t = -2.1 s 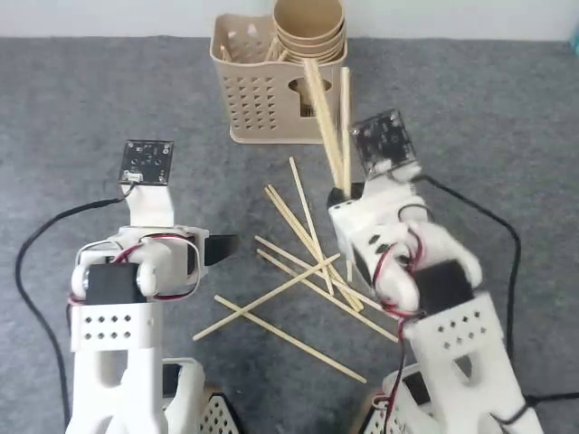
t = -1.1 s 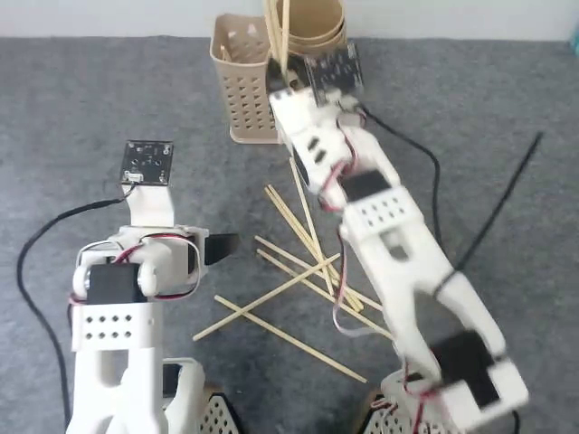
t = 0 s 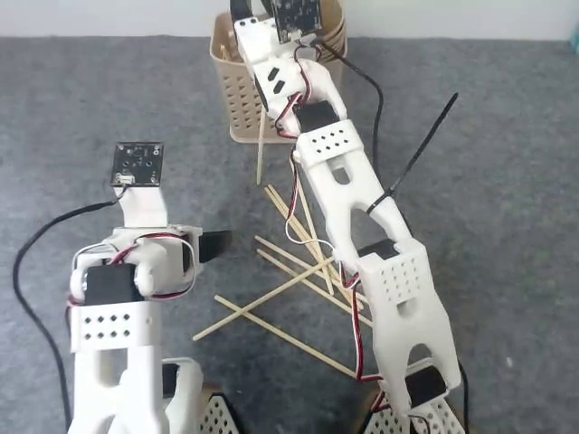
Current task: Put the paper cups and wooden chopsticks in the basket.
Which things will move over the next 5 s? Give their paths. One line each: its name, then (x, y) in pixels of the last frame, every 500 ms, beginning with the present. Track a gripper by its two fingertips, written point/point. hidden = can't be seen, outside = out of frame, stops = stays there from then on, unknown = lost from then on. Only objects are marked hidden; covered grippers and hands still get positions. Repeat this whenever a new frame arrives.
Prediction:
left gripper: (168, 244)/(232, 237) (183, 219)/(247, 213) (198, 194)/(262, 190) (213, 172)/(275, 169) (230, 162)/(278, 157) (247, 153)/(281, 146) (255, 160)/(280, 156) (259, 170)/(267, 170) (246, 154)/(254, 154) (215, 69)/(224, 69) (233, 20)/(242, 20)
right gripper: (237, 0)/(264, 0) (273, 32)/(300, 32) (309, 65)/(337, 64) (338, 103)/(364, 102) (339, 165)/(359, 163) (340, 227)/(354, 224) (338, 235)/(350, 232) (338, 234)/(350, 231) (338, 239)/(350, 237) (338, 239)/(350, 237) (338, 239)/(346, 238)

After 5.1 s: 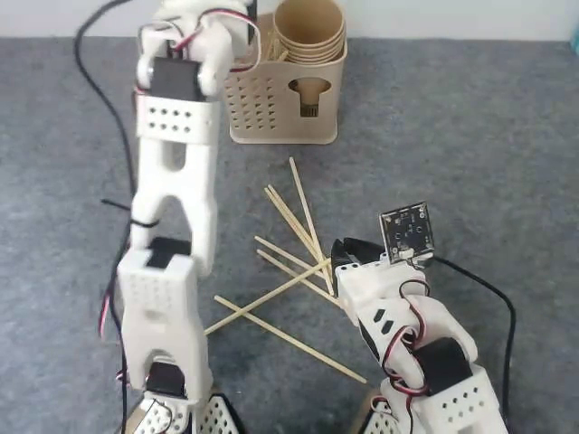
wooden chopstick: (311, 226) (311, 226) (311, 226) (311, 226) (311, 226) (311, 226) (311, 226) (308, 230) (305, 233) (298, 177) (291, 121)
wooden chopstick: (316, 247) (316, 247) (316, 247) (316, 247) (316, 247) (316, 247) (316, 247) (316, 247) (313, 242) (293, 167) (273, 91)
wooden chopstick: (327, 278) (327, 278) (327, 278) (327, 278) (327, 278) (327, 278) (327, 278) (326, 279) (319, 293) stops
wooden chopstick: (267, 297) (267, 297) (267, 297) (267, 297) (267, 297) (267, 297) (267, 297) (267, 297) (263, 292) (271, 332) (278, 372)
left gripper: (237, 11)/(246, 11) (244, 26)/(269, 24) (203, 51)/(252, 46) (141, 86)/(209, 78) (99, 133)/(178, 123) (133, 216)/(191, 204) (138, 253)/(187, 242) stops
right gripper: (338, 239)/(345, 239) (339, 240)/(345, 240) (340, 243)/(349, 241) (340, 244)/(355, 241) (335, 246)/(354, 240) (310, 243)/(330, 235) (297, 239)/(320, 230) (304, 242)/(315, 237) (302, 231)/(313, 226) (289, 164)/(302, 157) (276, 96)/(291, 89)

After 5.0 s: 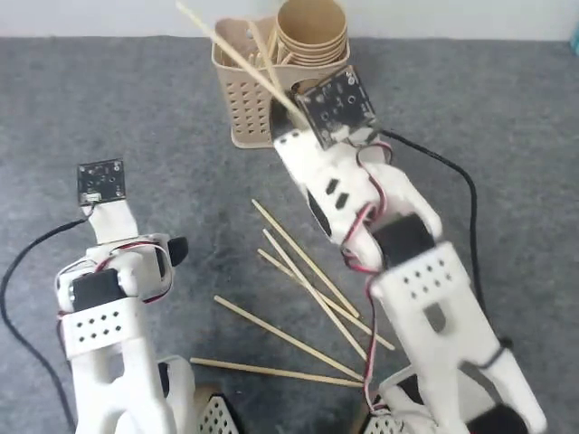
wooden chopstick: (291, 121) (297, 56) hidden hidden hidden (252, 81) stops
wooden chopstick: (273, 91) (291, 45) hidden hidden hidden (284, 118) (284, 118) (284, 118) (284, 118) (283, 118) (279, 120)
left gripper: (138, 254)/(187, 243) (138, 254)/(187, 243) (138, 254)/(187, 243) (144, 250)/(195, 240) (174, 223)/(231, 222) (204, 197)/(266, 203) (229, 165)/(290, 166) (267, 158)/(311, 151) (286, 158)/(324, 150) (292, 156)/(323, 150) (289, 150)/(307, 147)
right gripper: (276, 96)/(291, 89) (268, 23)/(282, 18) (257, 0)/(271, 0) (239, 2)/(260, 1) (267, 10)/(301, 5) (295, 18)/(343, 8) (349, 25)/(374, 25) (370, 88)/(392, 85) (372, 151)/(392, 148) (371, 171)/(390, 168) (367, 179)/(385, 176)

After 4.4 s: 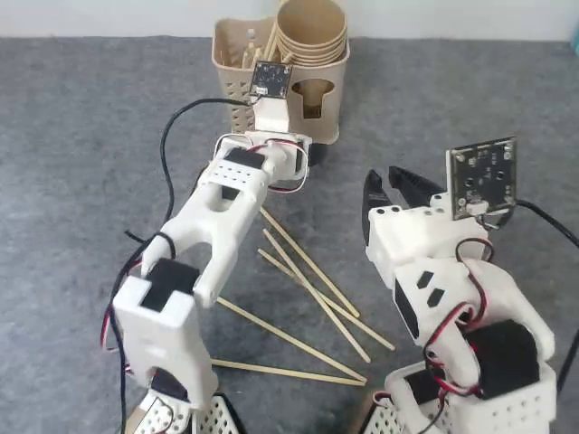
wooden chopstick: (248, 85) (248, 85) (248, 85) (248, 85) hidden hidden (259, 92) stops
wooden chopstick: (254, 87) (254, 87) (254, 87) (254, 87) (254, 87) hidden (265, 94) stops
wooden chopstick: (252, 81) (252, 81) (252, 81) (252, 81) hidden hidden (261, 89) stops
wooden chopstick: (284, 118) (280, 120) (276, 122) hidden hidden hidden (240, 98) stops
left gripper: (293, 157)/(326, 150) (289, 151)/(310, 147) (286, 145)/(295, 145) (233, 49)/(242, 49) (229, 20)/(238, 20) (238, 33)/(274, 31) (214, 33)/(274, 29) (131, 21)/(207, 14) (99, 68)/(178, 57) (120, 154)/(191, 142) (138, 224)/(202, 211)
right gripper: (372, 170)/(391, 166) (368, 177)/(386, 174) (365, 184)/(382, 182) (345, 219)/(364, 215) (335, 234)/(355, 229) (335, 235)/(354, 231) (328, 240)/(347, 235) (314, 261)/(334, 253) (305, 276)/(326, 266) (300, 281)/(322, 271) (297, 285)/(317, 275)

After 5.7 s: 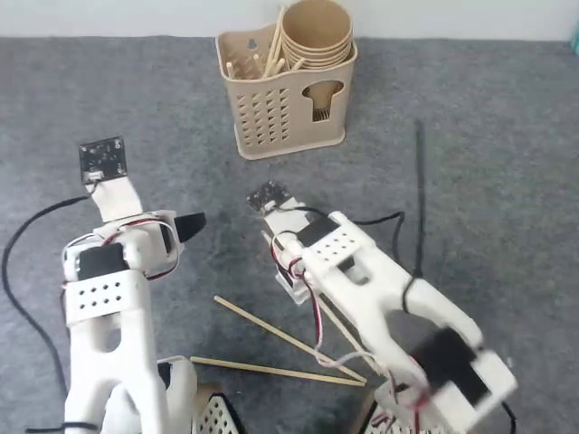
wooden chopstick: (306, 258) (306, 258) (306, 258) (306, 258) (306, 258) (306, 258) (306, 258) (306, 258) (288, 266) (265, 266) hidden
wooden chopstick: (318, 300) (301, 218) (292, 102) (299, 41) hidden (261, 76) stops
wooden chopstick: (324, 305) (305, 222) (295, 105) (301, 43) hidden (255, 90) stops
left gripper: (145, 231)/(205, 217) (148, 228)/(208, 214) (154, 226)/(214, 212) (157, 226)/(218, 213) (161, 226)/(222, 214) (189, 228)/(249, 220) (238, 225)/(290, 220) (259, 230)/(293, 225) (267, 231)/(283, 229) (263, 219)/(271, 219) (246, 159)/(255, 159)
right gripper: (300, 282)/(309, 276) (284, 205)/(297, 198) (267, 76)/(284, 72) (259, 0)/(277, 0) (248, 0)/(268, 0) (267, 0)/(301, 0) (321, 51)/(358, 48) (356, 140)/(392, 134) (357, 160)/(392, 155) (361, 170)/(395, 164) (351, 200)/(381, 194)

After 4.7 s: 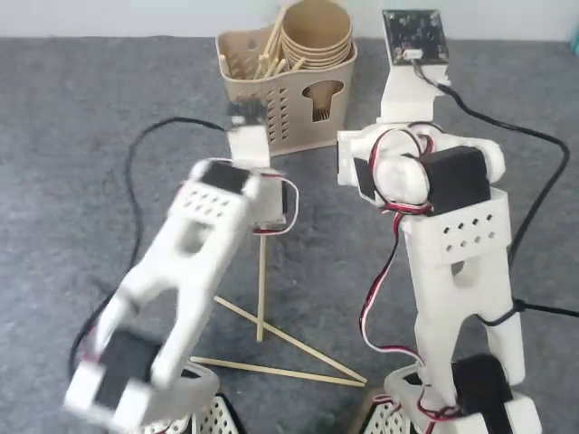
wooden chopstick: (262, 260) hidden hidden hidden hidden (250, 54) stops
wooden chopstick: (278, 372) (278, 372) (278, 372) (278, 372) (278, 372) (278, 372) (278, 372) (278, 372) (277, 375) (275, 382) (275, 384)
wooden chopstick: (290, 339) (290, 339) (290, 339) (290, 339) (290, 339) (290, 339) (290, 339) (290, 339) (289, 341) (287, 346) (282, 320)
left gripper: (260, 212)/(268, 212) (237, 123)/(246, 123) (214, 35)/(224, 35) (221, 0)/(231, 0) (223, 0)/(233, 0) (219, 0)/(254, 0) (157, 13)/(232, 14) (79, 65)/(170, 60) (57, 133)/(138, 117) (60, 154)/(138, 139) (94, 148)/(171, 136)
right gripper: (364, 176)/(398, 170) (343, 216)/(369, 210) (321, 256)/(341, 250) (313, 272)/(329, 266) (312, 273)/(329, 266) (308, 282)/(324, 275) (292, 315)/(306, 305) (279, 349)/(292, 333) (279, 358)/(292, 341) (281, 354)/(290, 344) (281, 327)/(289, 320)

